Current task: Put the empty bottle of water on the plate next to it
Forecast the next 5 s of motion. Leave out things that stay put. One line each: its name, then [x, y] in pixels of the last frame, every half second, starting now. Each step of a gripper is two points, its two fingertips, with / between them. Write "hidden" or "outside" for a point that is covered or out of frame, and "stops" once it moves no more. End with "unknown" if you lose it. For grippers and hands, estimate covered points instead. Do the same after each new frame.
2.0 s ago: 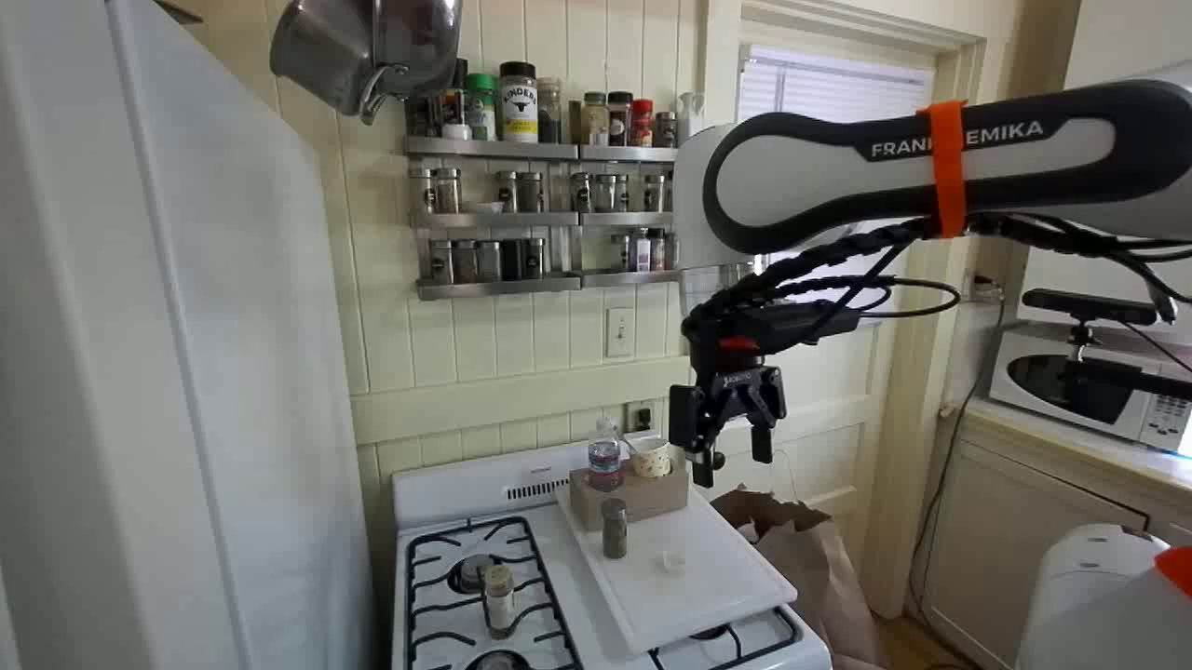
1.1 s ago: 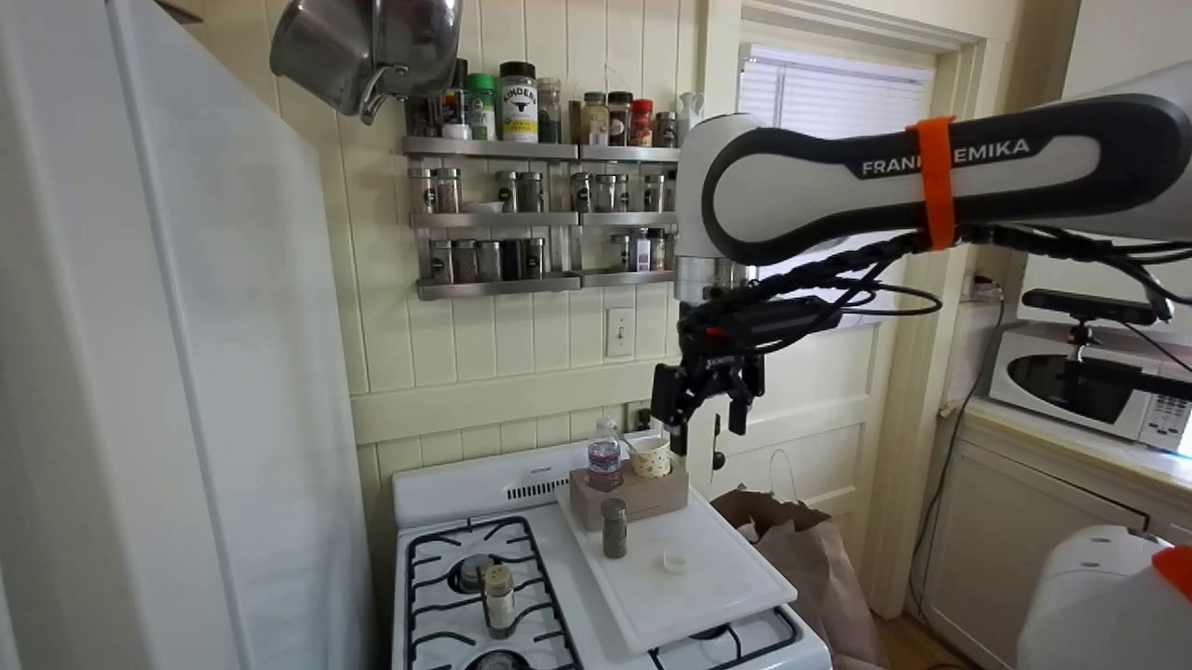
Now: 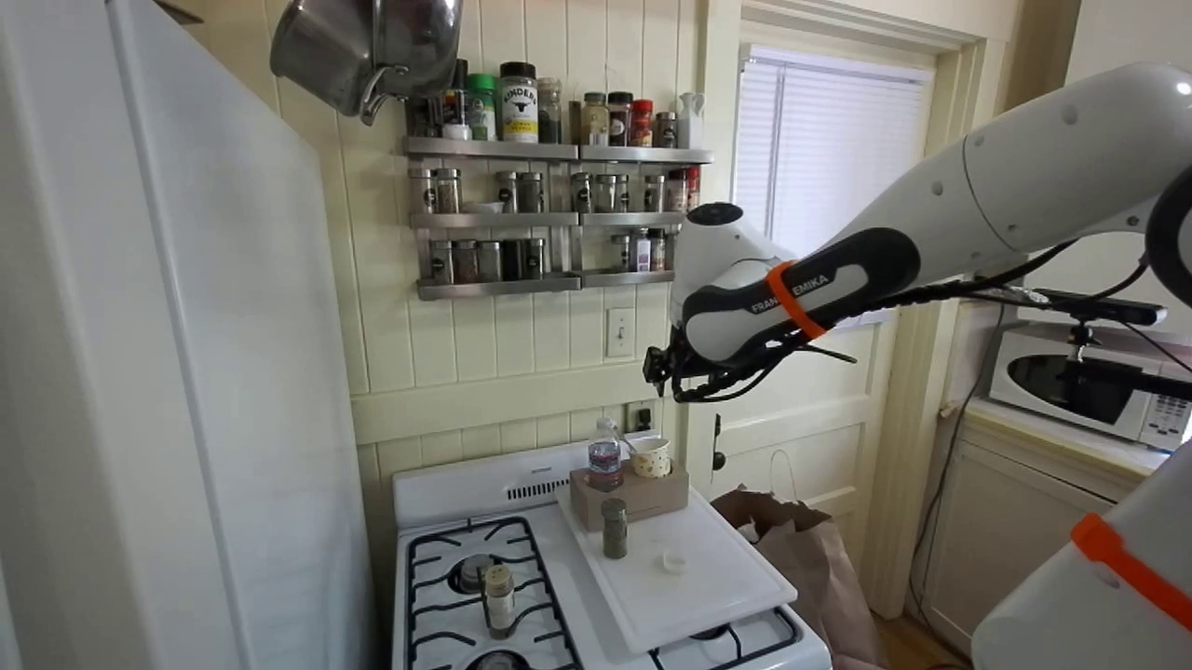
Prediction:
clear plastic water bottle: [605, 465] [605, 465] [605, 465] [605, 465] [605, 465] [605, 465] [601, 464] [598, 456] [595, 441] [578, 429] [532, 429]
gripper: [709, 386]/[662, 393] [684, 402]/[639, 408] [632, 412]/[589, 415] [630, 413]/[588, 417] [620, 419]/[583, 423] [614, 423]/[588, 426] [606, 423]/[592, 425] [603, 412]/[588, 414] [600, 394]/[586, 396] [590, 375]/[575, 376] [534, 381]/[518, 382]

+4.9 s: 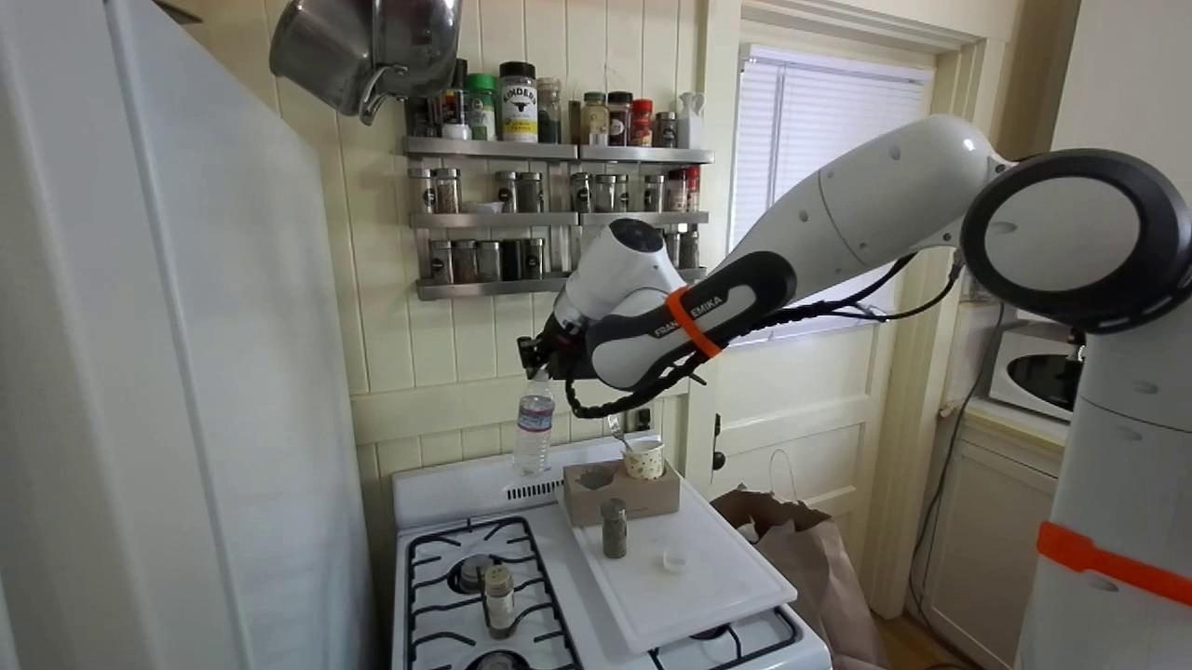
clear plastic water bottle: [534, 426] [516, 450] [497, 474] [479, 496] [470, 503] [473, 502] [469, 507] [468, 511] [464, 515] [471, 523] [476, 526]
gripper: [544, 375]/[529, 376] [504, 414]/[489, 416] [500, 427]/[485, 430] [484, 442]/[469, 445] [474, 449]/[459, 453] [475, 448]/[461, 453] [470, 453]/[455, 458] [474, 463]/[458, 469] [470, 469]/[454, 476] [480, 472]/[463, 478] [491, 478]/[474, 481]

